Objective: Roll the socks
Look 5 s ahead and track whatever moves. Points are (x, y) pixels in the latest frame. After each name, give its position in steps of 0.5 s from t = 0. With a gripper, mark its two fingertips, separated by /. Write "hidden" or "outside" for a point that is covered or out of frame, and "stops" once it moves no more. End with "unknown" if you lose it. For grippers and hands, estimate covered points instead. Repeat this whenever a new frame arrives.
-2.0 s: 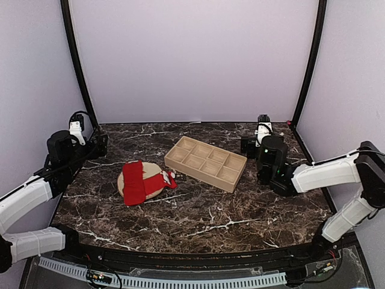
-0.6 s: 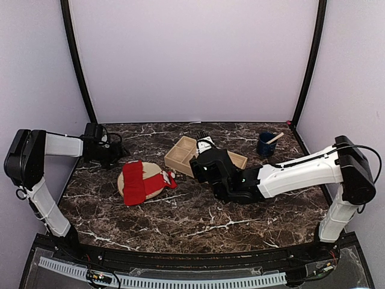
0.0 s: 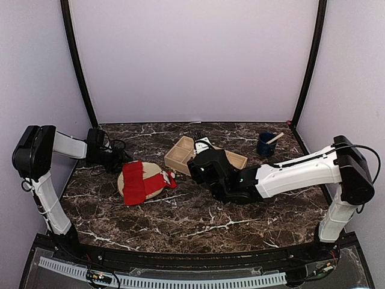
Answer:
red Santa sock: (134, 183) (134, 183) (132, 179) (128, 168) (145, 179) (162, 195) (174, 216) (176, 218) stops
robot's left gripper: (125, 168)/(132, 160) (128, 163)/(129, 161) (128, 157)/(128, 156) (124, 139)/(125, 139) (141, 142)/(141, 142) (181, 188)/(181, 188) (183, 201)/(195, 204) (164, 200)/(172, 200) (156, 209)/(156, 209) (155, 212)/(155, 212) (159, 212)/(159, 212)
robot's right gripper: (192, 159)/(212, 152) (191, 162)/(211, 154) (190, 164)/(211, 156) (190, 165)/(212, 157) (200, 162)/(222, 156) (223, 168)/(245, 165) (223, 171)/(246, 168) (217, 179)/(239, 175) (205, 197)/(222, 190) (194, 207)/(204, 200) (192, 216)/(199, 211)

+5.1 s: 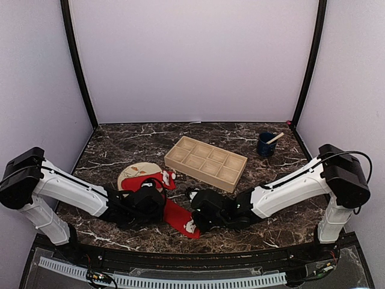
red Santa sock: (178, 217) (186, 216) stops
robot's left gripper: (160, 211)/(161, 211) (172, 206)/(172, 206) (181, 201)/(181, 202) (176, 193)/(178, 193) (172, 194)/(177, 196) (178, 218)/(184, 221) (181, 227)/(189, 236) (181, 231)/(190, 242) (184, 233)/(192, 244) (188, 237)/(191, 242) (183, 234)/(192, 246)
robot's right gripper: (193, 217)/(200, 212) (199, 224)/(206, 220) (196, 230)/(205, 225) (189, 208)/(206, 201) (195, 130)/(219, 133) (205, 87)/(229, 98) (200, 87)/(224, 97) (200, 97)/(224, 105) (208, 118)/(232, 123) (209, 120)/(232, 125) (211, 125)/(234, 129)

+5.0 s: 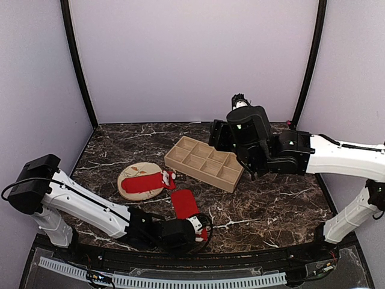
red Santa sock: (188, 216) (188, 216) (188, 216) (188, 216) (187, 216) (186, 217) (183, 217) (180, 218) (178, 220) stops
robot's left gripper: (183, 234)/(192, 246) (186, 236)/(193, 247) (188, 238)/(193, 246) (190, 241)/(191, 244) (190, 239)/(191, 241) (189, 238)/(190, 239) (184, 240)/(185, 241) (184, 242)/(184, 242) (180, 244)/(181, 244) stops
robot's right gripper: (211, 125)/(234, 129) (212, 126)/(235, 129) (211, 126)/(234, 130) (213, 127)/(236, 130) (217, 150)/(239, 148) (221, 182)/(238, 173) (212, 213)/(223, 198) (204, 236)/(211, 220) (198, 242)/(202, 229) (194, 244)/(196, 234) (195, 246)/(196, 236)

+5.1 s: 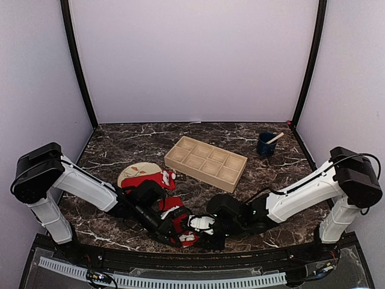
red Santa sock: (177, 221) (177, 221) (176, 221) (176, 220) (175, 219) (173, 217) (172, 213) stops
robot's left gripper: (180, 246)/(180, 246) (180, 246)/(180, 246) (180, 246)/(180, 246) (176, 237)/(181, 237) (166, 224)/(172, 225) (165, 228)/(170, 231) (168, 238)/(171, 242) (173, 241)/(176, 247) (166, 231)/(174, 246) stops
robot's right gripper: (194, 246)/(196, 236) (193, 244)/(194, 237) (192, 244)/(192, 244) (192, 241)/(192, 241) (187, 237)/(187, 237) (186, 235)/(186, 235) stops

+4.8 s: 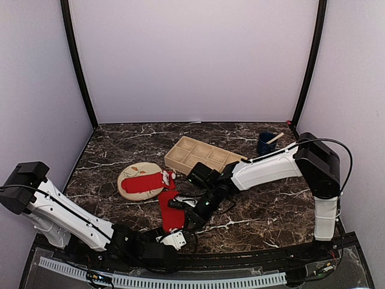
red Santa sock: (171, 212) (172, 213) (173, 213) (173, 213) (173, 213) (173, 213) (173, 214) (175, 217) (177, 222) (174, 223) (173, 225)
robot's left gripper: (166, 232)/(173, 247) (168, 231)/(175, 246) (166, 228)/(174, 245) (169, 230)/(176, 245) (173, 231)/(178, 243) (176, 236)/(179, 244) (177, 240)/(179, 243) (178, 243)/(179, 245) (178, 247)/(179, 249) stops
robot's right gripper: (185, 233)/(185, 233) (185, 234)/(185, 234) (186, 235)/(186, 235) (185, 235)/(185, 235) (185, 236)/(185, 235) (186, 236)/(186, 236) (186, 234)/(186, 234) (188, 235)/(191, 233) (191, 223)/(195, 222) (199, 220)/(203, 217) (195, 228)/(198, 220)

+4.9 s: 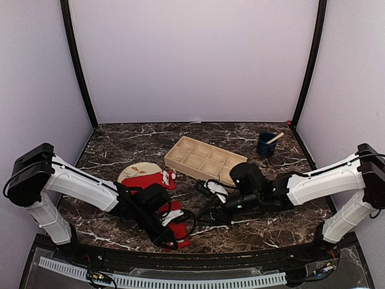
red Santa sock: (173, 225) (173, 225) (173, 225) (173, 225) (173, 225) (172, 226) (172, 226) (179, 222) (184, 218) stops
robot's left gripper: (175, 248)/(176, 249) (178, 248)/(178, 249) (177, 247)/(178, 248) (177, 248)/(178, 248) (177, 249)/(178, 249) (176, 249)/(177, 249) (176, 249)/(177, 250) (174, 241)/(178, 241) (170, 233)/(174, 233) (165, 222)/(170, 223) (157, 213)/(162, 215)
robot's right gripper: (197, 220)/(200, 214) (197, 238)/(200, 228) (195, 247)/(196, 236) (190, 250)/(190, 239) (187, 251)/(187, 240) (186, 250)/(186, 239) (185, 244)/(185, 243) (185, 244)/(185, 243) (186, 241)/(186, 240) (183, 238)/(183, 237) (183, 237)/(183, 237)

